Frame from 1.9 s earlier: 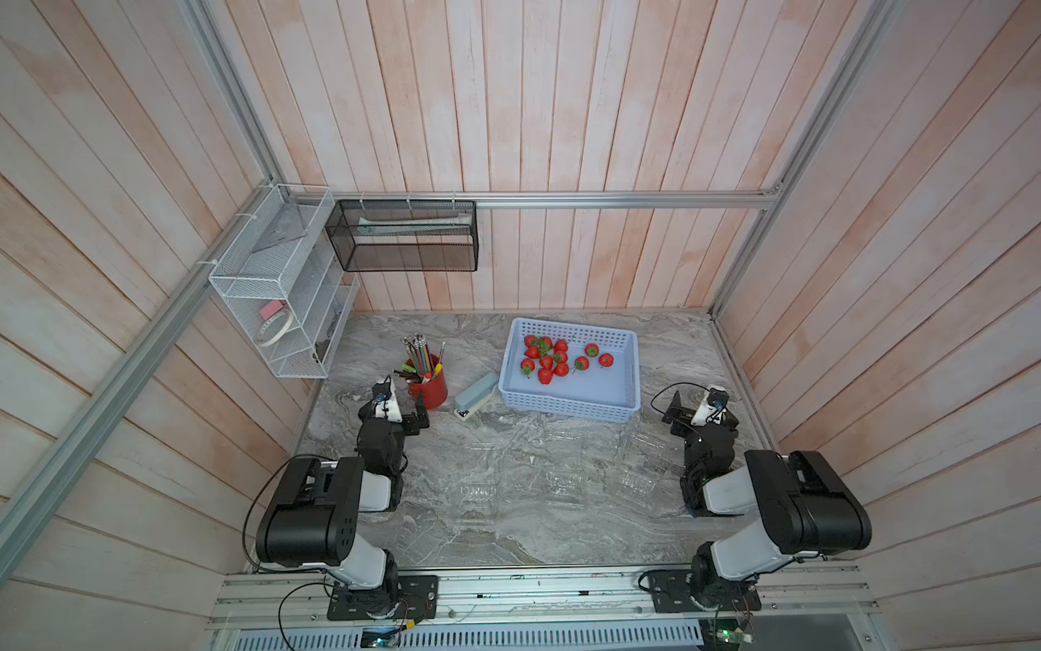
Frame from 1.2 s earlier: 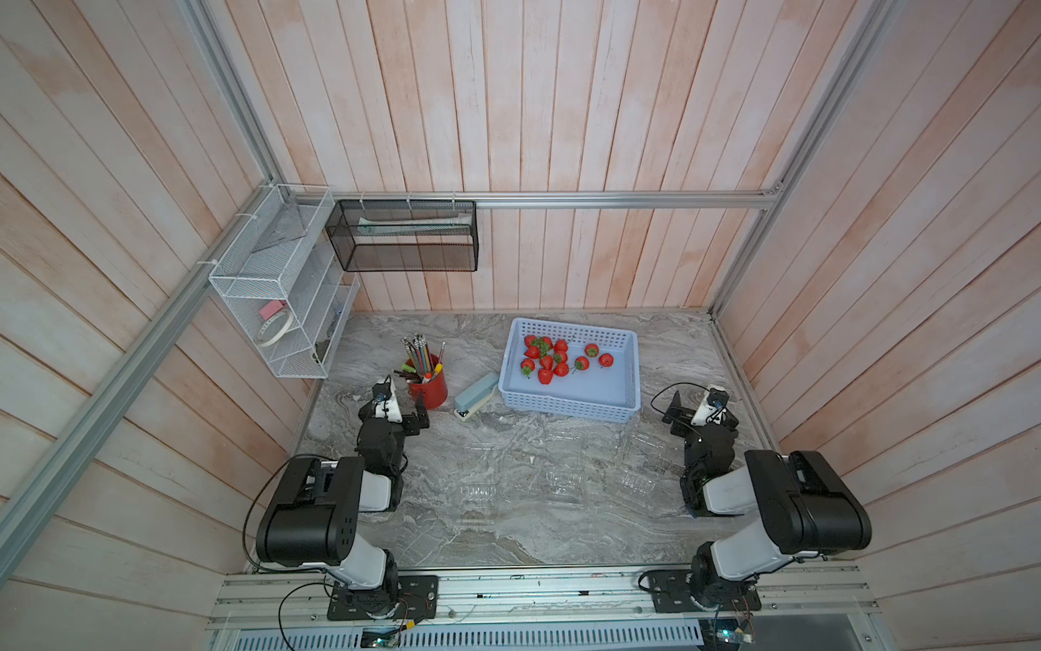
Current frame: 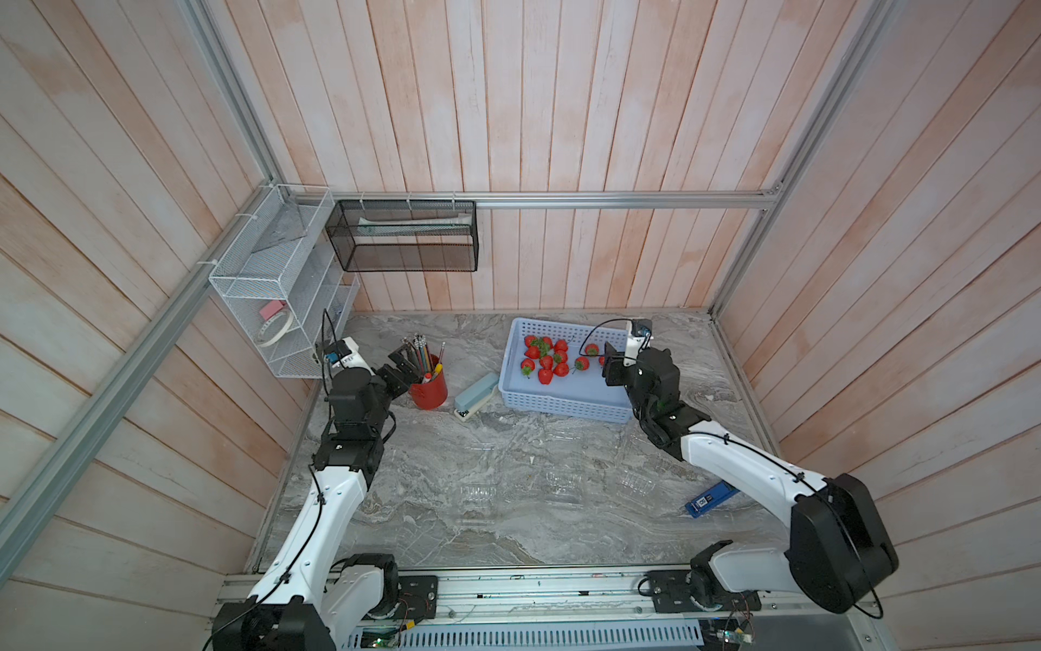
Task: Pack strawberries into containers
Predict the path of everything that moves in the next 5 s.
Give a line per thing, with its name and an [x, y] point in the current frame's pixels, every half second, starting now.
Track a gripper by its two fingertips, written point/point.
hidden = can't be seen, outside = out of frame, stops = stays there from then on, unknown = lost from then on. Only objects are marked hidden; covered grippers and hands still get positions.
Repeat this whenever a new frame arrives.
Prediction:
red strawberry: [605, 360] [605, 360] [605, 360] hidden hidden hidden hidden [554, 476] stops
robot's left gripper: [376, 368]/[408, 347] [443, 357]/[479, 347] [475, 363]/[508, 359] [478, 366]/[511, 362] [480, 366]/[512, 362] [471, 373]/[504, 368] [456, 400]/[488, 389] [442, 421]/[474, 406] [438, 422]/[471, 407] [438, 423]/[471, 407] [457, 418]/[491, 408]
robot's right gripper: [606, 344]/[631, 342] [608, 353]/[625, 356] [599, 345]/[613, 347] [598, 361]/[611, 362] [595, 361]/[607, 363] [586, 370]/[600, 369] [560, 429]/[574, 424] [548, 482]/[560, 475] [545, 499]/[559, 488] [543, 484]/[561, 473] [583, 381]/[604, 381]

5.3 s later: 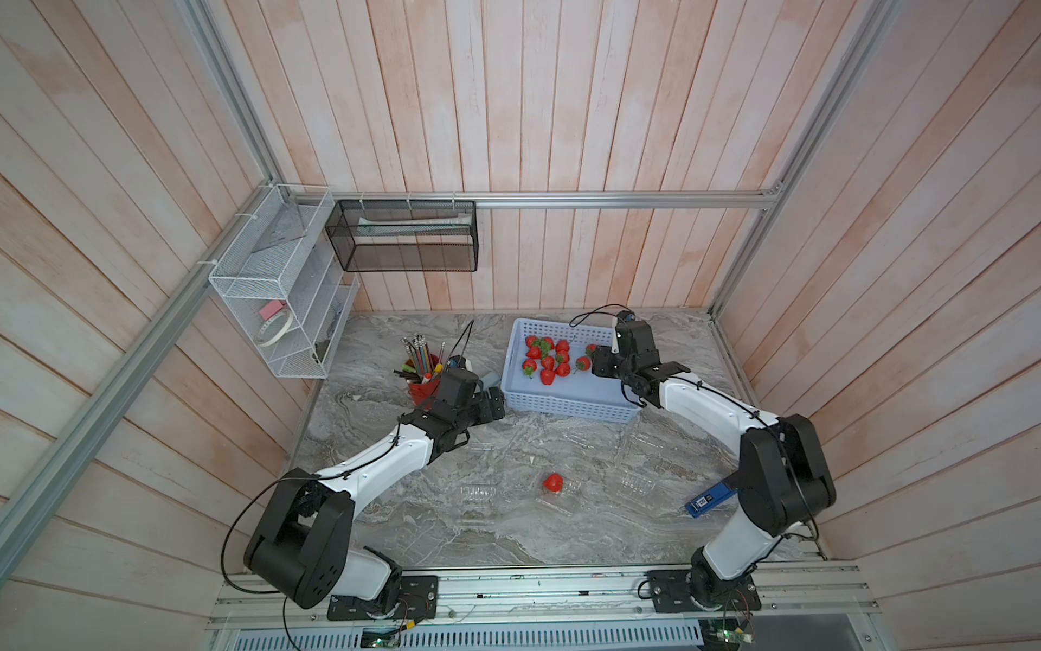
red strawberry: [553, 482] [553, 482] [553, 482] [553, 482] [553, 482] [547, 492] [544, 510] [555, 516] stops
red strawberry: [582, 363] hidden hidden hidden hidden hidden hidden [563, 493] stops
robot's left gripper: [469, 404]/[503, 397] [479, 392]/[512, 386] [479, 393]/[512, 387] [477, 391]/[510, 385] [457, 397]/[492, 388] [448, 403]/[482, 391] [447, 407]/[481, 395] [448, 408]/[483, 397] [459, 410]/[492, 400] [473, 395]/[504, 387] [474, 397]/[506, 389]
robot's right gripper: [592, 355]/[612, 357] [576, 352]/[593, 353] [574, 362]/[587, 363] [574, 363]/[585, 365] [561, 389]/[575, 388] [548, 481]/[561, 475] [545, 500]/[563, 491] [539, 447]/[559, 441] [561, 359]/[581, 358] [557, 359]/[574, 358] [550, 366]/[566, 365]

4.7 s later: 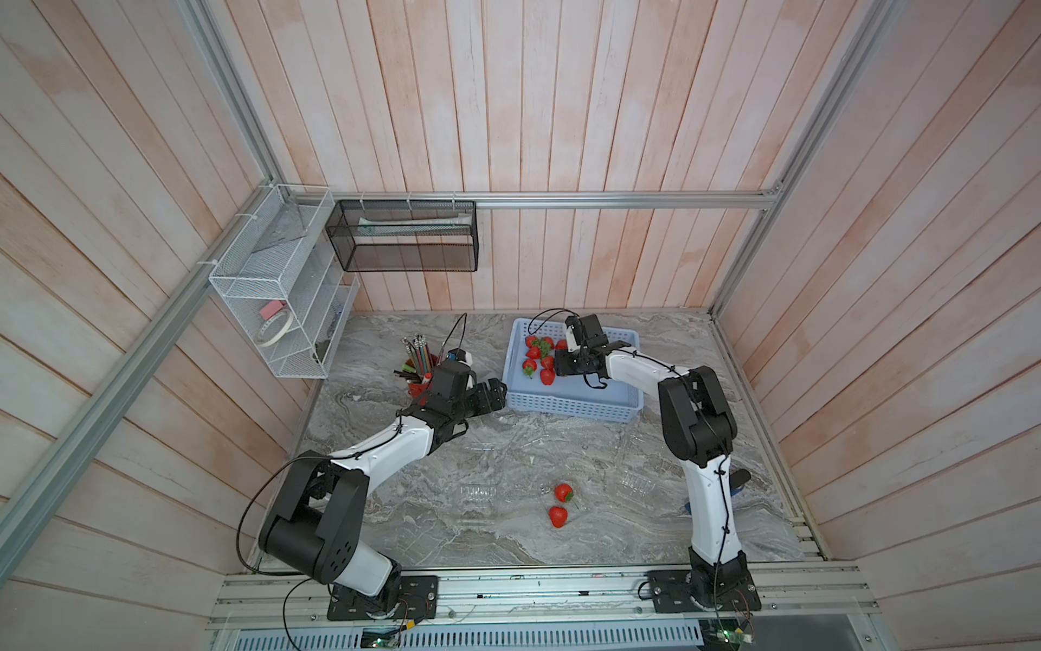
robot's left gripper: [474, 396]/[506, 388] [474, 397]/[506, 389] [473, 393]/[504, 385] [457, 398]/[489, 388] [447, 406]/[480, 393] [443, 409]/[477, 396] [445, 410]/[478, 397] [455, 410]/[489, 401] [462, 400]/[496, 392] [468, 398]/[500, 390] [472, 396]/[504, 388]
robot's right gripper: [553, 364]/[569, 363] [551, 365]/[564, 364] [558, 367]/[570, 367] [554, 391]/[567, 389] [537, 471]/[549, 464] [545, 489]/[560, 481] [535, 418]/[553, 412] [572, 346]/[592, 347] [583, 354]/[602, 355] [587, 352]/[604, 353] [586, 346]/[599, 348]

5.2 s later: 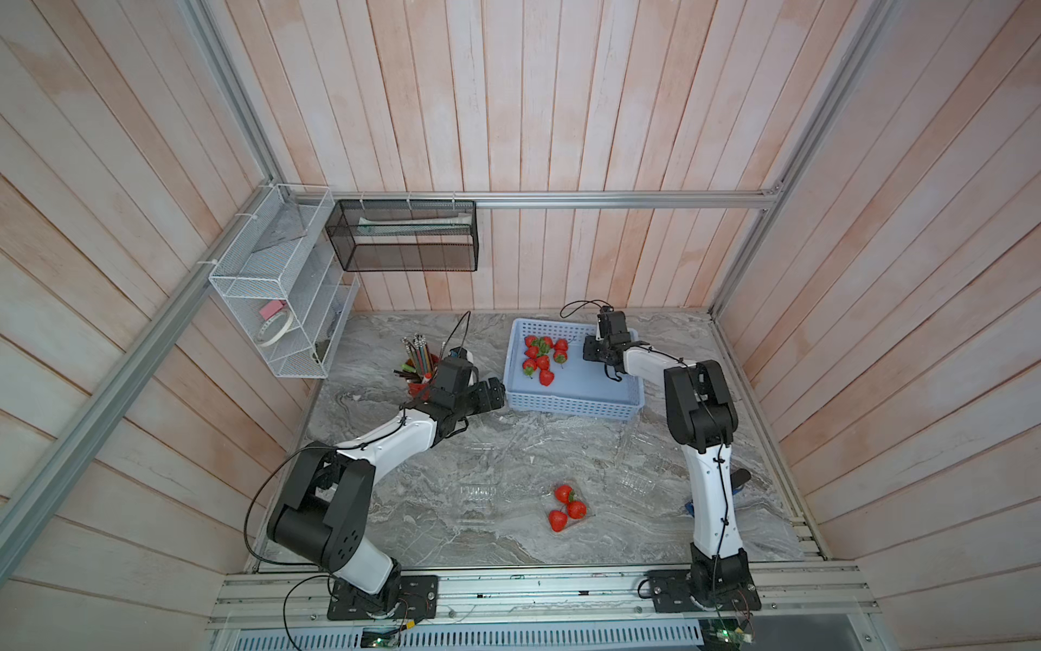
robot's left gripper: [473, 396]/[504, 389] [471, 403]/[502, 395] [465, 423]/[495, 413] [462, 424]/[492, 412] [460, 430]/[490, 417] [462, 432]/[491, 419] [467, 436]/[497, 423] [464, 443]/[493, 429] stops
robot's right gripper: [586, 347]/[598, 348] [586, 369]/[598, 370] [547, 438]/[560, 434] [555, 485]/[568, 481] [544, 501]/[561, 494] [547, 500]/[565, 493] [557, 483]/[565, 480] [569, 501]/[569, 501] [565, 507]/[565, 507] [565, 495]/[565, 495] [568, 467]/[568, 467]

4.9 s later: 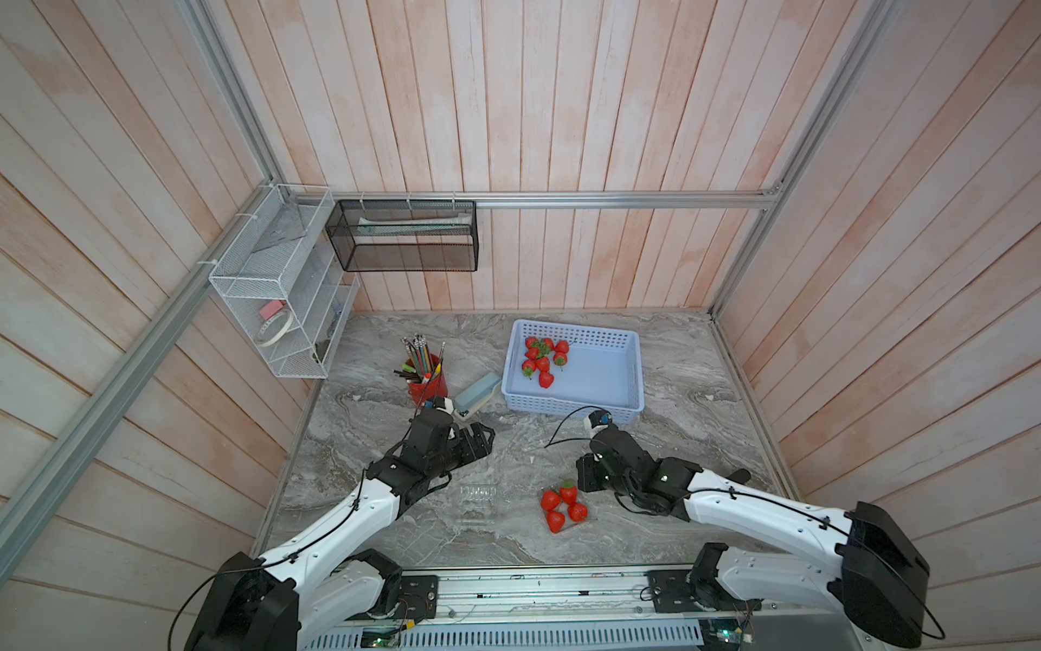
robot's right gripper: [577, 464]/[577, 464] [550, 481]/[550, 481] [556, 484]/[556, 484] [587, 514]/[602, 513] [588, 510]/[598, 512] [588, 515]/[598, 517] [589, 519]/[593, 520] [584, 512]/[584, 512] [578, 501]/[578, 501] [569, 493]/[569, 493] [572, 484]/[572, 484]

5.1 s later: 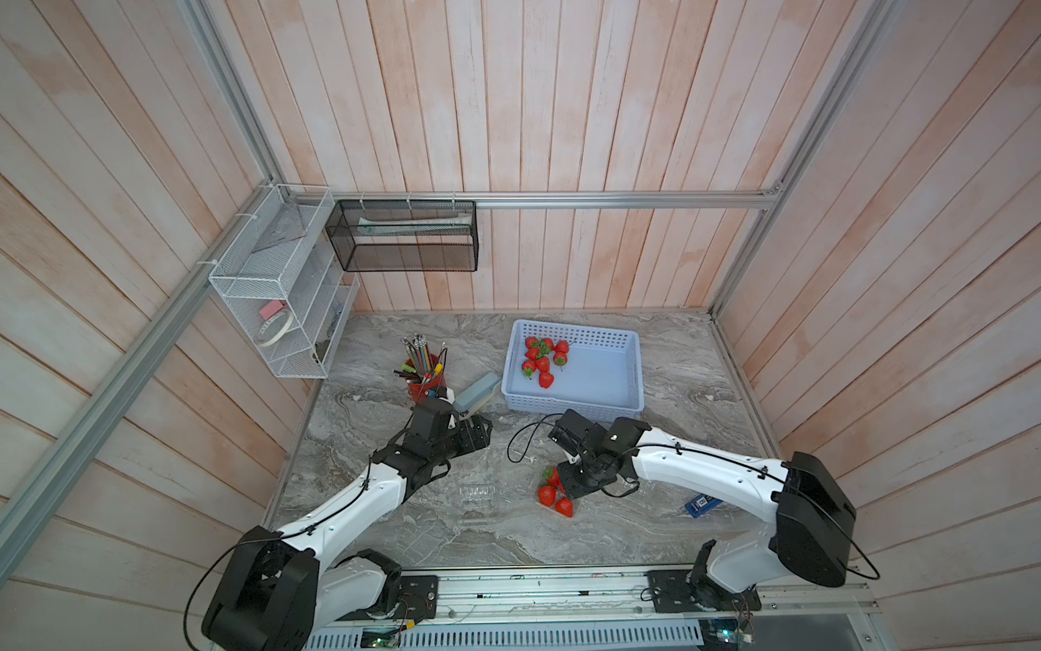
robot's left gripper: [459, 435]/[491, 425] [458, 437]/[490, 427] [459, 440]/[488, 431] [472, 448]/[485, 444] [475, 453]/[489, 449] [478, 453]/[491, 448] [484, 456]/[492, 453] [493, 458]/[501, 456] [494, 450]/[502, 448] [504, 456]/[511, 453] [528, 470]/[535, 467]
robot's right gripper: [572, 485]/[572, 485] [553, 490]/[562, 485] [553, 481]/[559, 479] [574, 488]/[574, 488] [569, 492]/[569, 492] [575, 485]/[575, 485] [592, 494]/[592, 494] [591, 501]/[591, 501] [588, 496]/[588, 496] [575, 479]/[575, 479] [574, 479]/[574, 479]

